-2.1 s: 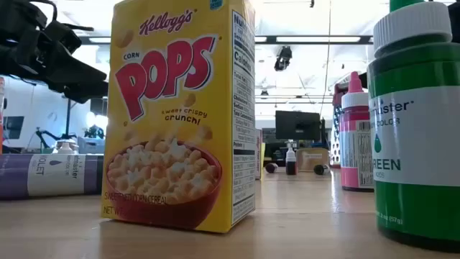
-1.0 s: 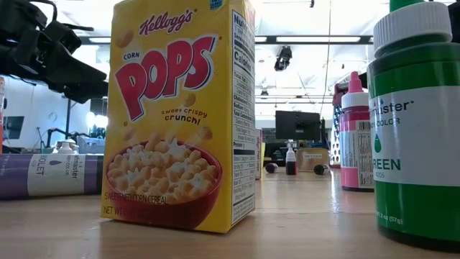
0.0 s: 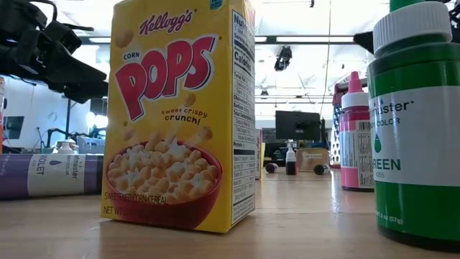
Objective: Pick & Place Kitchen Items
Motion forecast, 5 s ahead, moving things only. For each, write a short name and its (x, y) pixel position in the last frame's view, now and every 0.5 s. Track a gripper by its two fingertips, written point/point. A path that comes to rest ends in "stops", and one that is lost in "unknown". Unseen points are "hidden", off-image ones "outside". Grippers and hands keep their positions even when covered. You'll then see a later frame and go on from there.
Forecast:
robot's left gripper: (117, 99)/(106, 87) (117, 99)/(106, 87) (117, 99)/(106, 87) (117, 99)/(106, 87) (117, 99)/(106, 87) (117, 99)/(106, 87) (117, 99)/(106, 87) (117, 99)/(106, 87) (117, 99)/(106, 87) (119, 94)/(107, 83) (120, 90)/(110, 74)
robot's right gripper: (352, 40)/(352, 40) (342, 63)/(343, 67) (332, 65)/(335, 71) (326, 73)/(329, 81) (313, 70)/(315, 78) (294, 68)/(295, 74) (319, 57)/(319, 59) (331, 37)/(331, 37) (327, 44)/(327, 44) (323, 54)/(323, 54) (318, 68)/(318, 68)

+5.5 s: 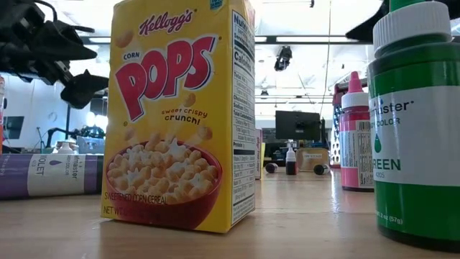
robot's left gripper: (113, 93)/(98, 67) (116, 30)/(96, 1) (100, 49)/(77, 30) (63, 55)/(36, 28) (11, 52)/outside outside outside outside outside outside outside
robot's right gripper: (347, 33)/(347, 33) (371, 4)/(371, 4) stops

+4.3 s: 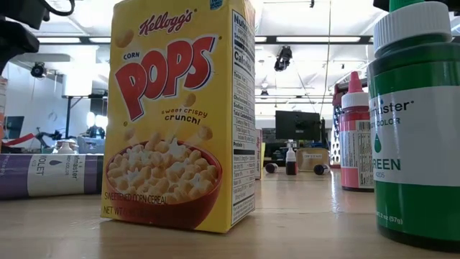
orange cereal box: (0, 132) hidden hidden hidden (0, 128) (30, 97) hidden hidden hidden hidden hidden
robot's left gripper: outside outside outside outside outside (24, 67)/outside (124, 47)/(115, 51) (158, 51)/(156, 54) (166, 81)/(164, 85) (172, 96)/(168, 99) (182, 94)/(180, 96)

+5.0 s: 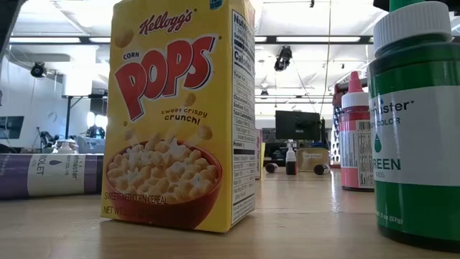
robot's left gripper: (182, 94)/(180, 96) (174, 116)/(171, 117) (176, 125)/(173, 126) (176, 129)/(173, 130) (177, 129)/(175, 130) (177, 129)/(175, 130) (176, 128)/(172, 130) (182, 108)/(180, 112) (189, 73)/(191, 69) (186, 75)/(191, 70) (190, 92)/(188, 87)

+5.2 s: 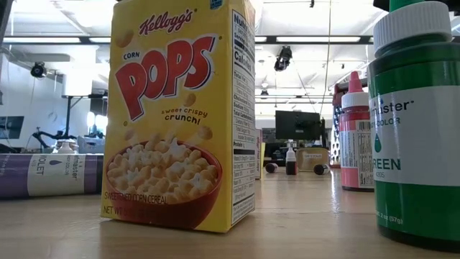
robot's left gripper: (203, 85)/(196, 78) (212, 82)/(194, 81) (217, 116)/(200, 122) (219, 120)/(202, 127) (219, 125)/(204, 130) (223, 114)/(206, 117) (224, 127)/(204, 126) (226, 130)/(207, 130) (226, 126)/(206, 125) (228, 125)/(205, 123) (230, 135)/(207, 135)

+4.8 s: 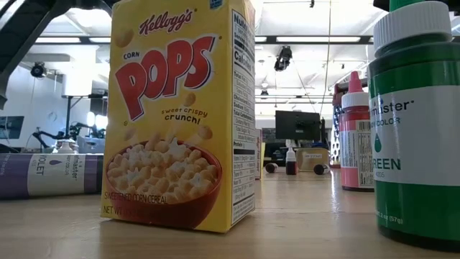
pink cereal box: (250, 154) (250, 154) (250, 154) (250, 154) (251, 154) (254, 154) (254, 142) (252, 111) (249, 81) hidden hidden
robot's left gripper: (226, 131)/(201, 131) (230, 137)/(208, 136) (228, 147)/(204, 142) (235, 154)/(209, 151) (237, 153)/(211, 152) (234, 154)/(215, 153) (234, 148)/(220, 141) (236, 108)/(224, 96) (226, 78)/(219, 72) (180, 85)/(176, 86) (176, 102)/(172, 104)

